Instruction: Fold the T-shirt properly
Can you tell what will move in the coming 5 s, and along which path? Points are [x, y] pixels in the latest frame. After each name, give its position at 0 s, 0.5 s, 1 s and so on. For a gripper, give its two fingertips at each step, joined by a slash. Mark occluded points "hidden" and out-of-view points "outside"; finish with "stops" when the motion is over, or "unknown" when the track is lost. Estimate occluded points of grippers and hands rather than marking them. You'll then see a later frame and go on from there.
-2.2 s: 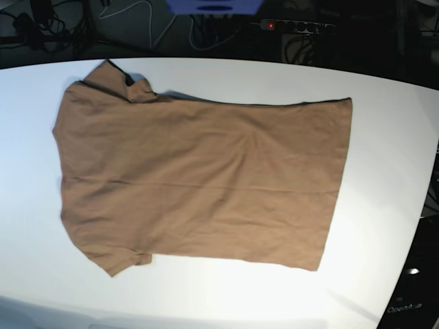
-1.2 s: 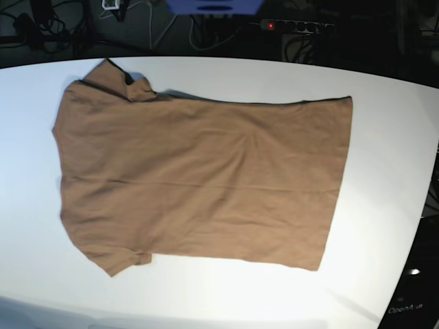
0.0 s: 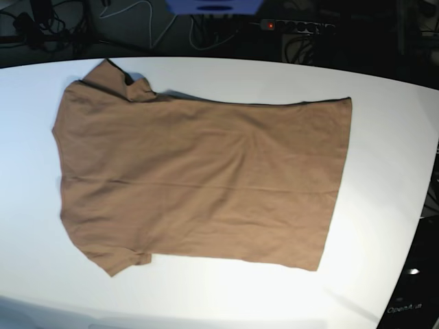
robot's left gripper: outside [320, 11]/[319, 11] [335, 49]/[334, 49] [340, 62]/[339, 62] [349, 63]/[348, 63] [349, 63]/[348, 63] [357, 63]/[356, 63] stops
robot's right gripper: [103, 3]/[102, 3] [96, 7]/[95, 7] [89, 43]/[88, 43] [86, 65]/[85, 65] [74, 90]/[74, 90] [57, 78]/[47, 78] [48, 64]/[33, 61] [67, 66]/[50, 67] [85, 76]/[67, 82] [64, 85]/[47, 86] [69, 108]/[53, 108]

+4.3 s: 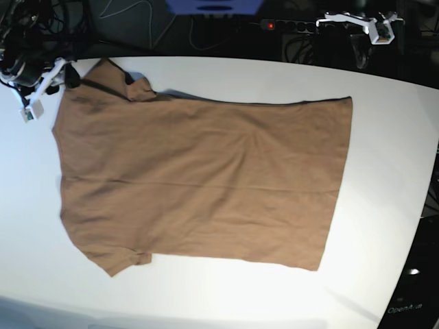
robot's left gripper: [354, 65]/[353, 65] [354, 65]/[353, 65] [354, 64]/[353, 64] [354, 62]/[353, 62] [354, 64]/[353, 64] [354, 64]/[353, 64] [354, 63]/[353, 63] [354, 63]/[353, 63] [354, 64]/[353, 64] [353, 59]/[352, 59] [354, 90]/[353, 90]
robot's right gripper: [79, 83]/[61, 88] [63, 109]/[47, 108] [65, 108]/[50, 109] [87, 93]/[71, 95] [84, 101]/[69, 103] [78, 101]/[62, 103] [79, 99]/[64, 100] [84, 99]/[69, 100] [93, 101]/[90, 102] stops

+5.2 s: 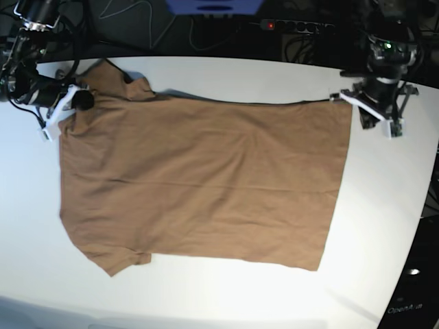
robot's left gripper: [362, 122]/[361, 122] [389, 191]/[388, 191] [365, 125]/[364, 125] [349, 105]/[348, 105] [345, 106]/[344, 106] [376, 90]/[363, 87] [386, 90]/[373, 88] [387, 93]/[375, 91] [370, 125]/[357, 122] [362, 108]/[351, 107] [362, 111]/[351, 110]

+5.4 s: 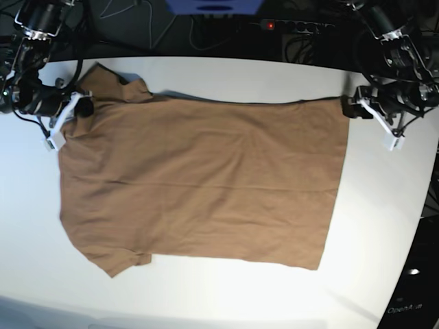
brown T-shirt: [195, 176] [195, 176] [195, 176] [195, 176] [195, 176] [196, 177] [199, 178] [206, 181] stops
robot's left gripper: [355, 110]/[344, 110] [351, 113]/[341, 113] [340, 115]/[331, 115] [325, 111]/[325, 110] [325, 111]/[324, 110] [327, 112]/[326, 112] [328, 112]/[327, 112] [342, 111]/[341, 111] [343, 115]/[342, 115] [342, 123]/[341, 123] [330, 127]/[329, 127]
robot's right gripper: [92, 107]/[90, 108] [92, 108]/[90, 108] [92, 108]/[90, 108] [93, 108]/[92, 108] [92, 110]/[90, 110] [97, 119]/[96, 120] [106, 124]/[105, 124] [100, 134]/[98, 135] [101, 128]/[99, 128] [103, 118]/[101, 118] [103, 115]/[101, 115]

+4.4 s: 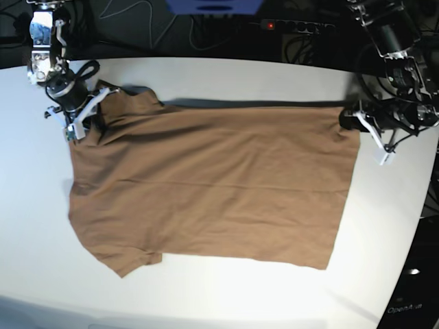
brown T-shirt: [206, 180] [204, 180] [203, 180] [202, 179] [202, 187] [201, 193] [202, 197] [202, 206] [203, 212] stops
robot's left gripper: [343, 120]/[342, 120] [331, 128]/[330, 127] [330, 128]/[329, 127] [332, 135]/[330, 135] [332, 144]/[331, 144] [329, 158]/[327, 158] [326, 167]/[325, 167] [341, 186]/[340, 186] [346, 209]/[344, 209] [340, 220]/[339, 220] [339, 218]/[338, 218]
robot's right gripper: [103, 120]/[101, 121] [103, 115]/[101, 115] [98, 120]/[96, 120] [106, 124]/[104, 125] [93, 138]/[91, 139] [90, 149]/[88, 150] [93, 168]/[91, 169] [96, 184]/[94, 185] [93, 195]/[91, 196] [95, 199]/[93, 200] [96, 198]/[94, 199]

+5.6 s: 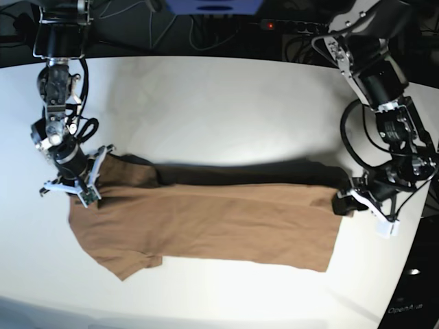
robot's left gripper: [336, 208]/[335, 208] [341, 208]/[340, 208] [341, 213]/[340, 213] [335, 214]/[333, 214] [338, 222]/[337, 222] [335, 224]/[334, 224] [338, 249]/[336, 249] [335, 238]/[333, 238] [348, 234]/[318, 237] [337, 230]/[305, 225] [324, 220]/[311, 218]
robot's right gripper: [93, 196]/[91, 197] [99, 201]/[98, 203] [106, 207]/[104, 209] [108, 205]/[106, 207] [109, 208]/[107, 209] [109, 225]/[107, 226] [116, 217]/[114, 219] [116, 216]/[102, 226] [111, 214]/[95, 226] [90, 199]/[79, 207] [95, 211]/[92, 213]

